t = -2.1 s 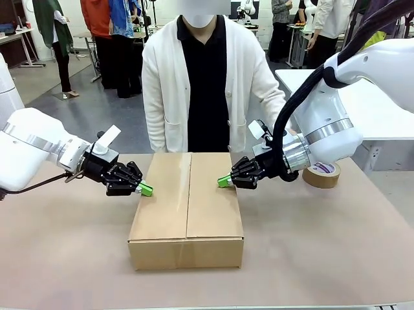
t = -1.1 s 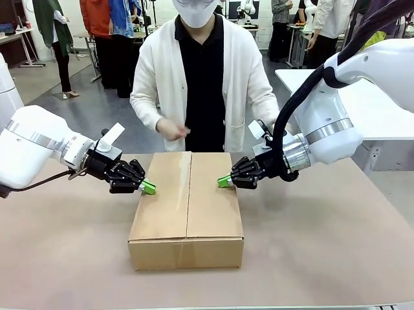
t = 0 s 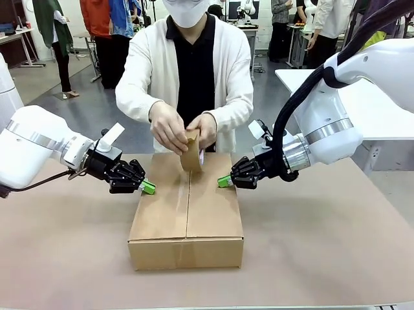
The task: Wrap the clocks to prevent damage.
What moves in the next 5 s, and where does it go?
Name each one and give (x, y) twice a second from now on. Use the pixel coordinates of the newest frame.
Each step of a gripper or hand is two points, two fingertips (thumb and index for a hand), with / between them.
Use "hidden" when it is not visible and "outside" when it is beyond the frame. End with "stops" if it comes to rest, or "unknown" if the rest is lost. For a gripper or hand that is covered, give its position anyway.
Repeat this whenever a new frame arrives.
brown packing tape roll: (192, 152) (191, 159) (191, 165) (189, 168) (188, 169) (190, 167) (188, 155) (187, 144) (187, 139) (190, 145) (190, 154)
hand on the left: (188, 139)/(188, 150) (185, 164)/(185, 176) (186, 206)/(186, 217) (190, 231)/(189, 243) (191, 234)/(188, 246) (206, 225)/(193, 249) (207, 225)/(194, 249) (207, 225)/(194, 249) (207, 223)/(194, 248) (208, 221)/(196, 247) (207, 207)/(199, 229)
hand on the right: (188, 129)/(199, 143) (187, 136)/(199, 149) (189, 145)/(202, 157) (187, 149)/(200, 162) (186, 149)/(197, 163) (180, 145)/(196, 159) (181, 135)/(195, 149) (182, 125)/(194, 139) (186, 123)/(188, 131) (190, 136)/(180, 134) (191, 147)/(184, 147)

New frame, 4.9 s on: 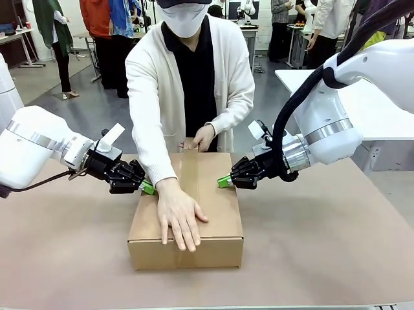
brown packing tape roll: (190, 154) (191, 154) (206, 143) (281, 160) (327, 170) stops
cardboard box: (186, 211) (186, 211) (186, 211) (186, 211) (186, 211) (186, 211) (186, 211) (186, 211) (187, 209) (208, 181) (243, 136)
hand on the left: (208, 220)/(199, 244) (206, 153)/(203, 170) (199, 157)/(202, 163) (193, 154)/(195, 160) (190, 152)/(191, 158) outside (152, 156)/(146, 164) (149, 152)/(144, 165) (154, 148)/(146, 167) (173, 131)/(167, 150) (197, 103)/(198, 120)
hand on the right: (190, 147)/(180, 145) (193, 146)/(199, 152) (202, 132)/(211, 142) (267, 151)/(278, 155) (307, 163)/(319, 162) outside (233, 156)/(239, 164) (240, 152)/(245, 166) (234, 149)/(242, 168) (235, 131)/(245, 148) (248, 102)/(259, 112)
robot's left gripper: (154, 191)/(155, 190) (155, 191)/(155, 191) (155, 191)/(155, 191) (155, 191)/(155, 191) (155, 191)/(155, 191) (155, 191)/(155, 191) (127, 164)/(127, 163) (71, 132)/(71, 132) (59, 125)/(59, 125) stops
robot's right gripper: (219, 184)/(219, 184) (219, 184)/(219, 184) (219, 184)/(219, 184) (219, 184)/(219, 184) (219, 184)/(219, 184) (219, 184)/(219, 184) (235, 159)/(235, 159) (286, 123)/(286, 123) (292, 123)/(292, 124) stops

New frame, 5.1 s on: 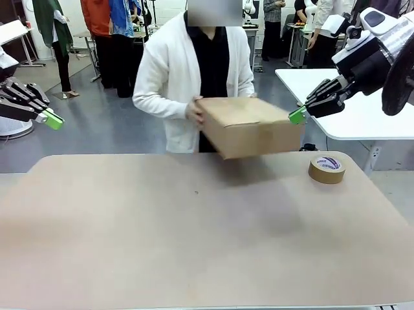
cardboard box: (250, 127) (295, 101) (323, 92) (342, 95) (349, 97) (351, 98) stops
hand on the left: (202, 98)/(204, 114) (251, 87)/(265, 98) (290, 89)/(307, 95) (307, 96)/(322, 99) outside outside outside outside (331, 105)/(346, 111) stops
hand on the right: (251, 96)/(262, 105) (270, 79)/(278, 82) (285, 74)/(295, 76) (306, 76)/(316, 79) (318, 77)/(325, 81) (321, 81)/(328, 83) (322, 82)/(329, 86) (322, 82)/(328, 87) stops
robot's left gripper: (61, 125)/(61, 125) (55, 127)/(62, 122) (45, 131)/(65, 117) (44, 131)/(65, 116) (43, 131)/(64, 116) (43, 131)/(64, 115) (47, 109)/(62, 94) (43, 125)/(58, 109) (43, 122)/(55, 107) stops
robot's right gripper: (292, 121)/(292, 121) (292, 121)/(292, 122) (293, 115)/(295, 129) (294, 117)/(297, 131) (295, 117)/(297, 131) (295, 117)/(297, 131) (300, 113)/(306, 126) (308, 109)/(317, 124) (310, 112)/(315, 125) stops

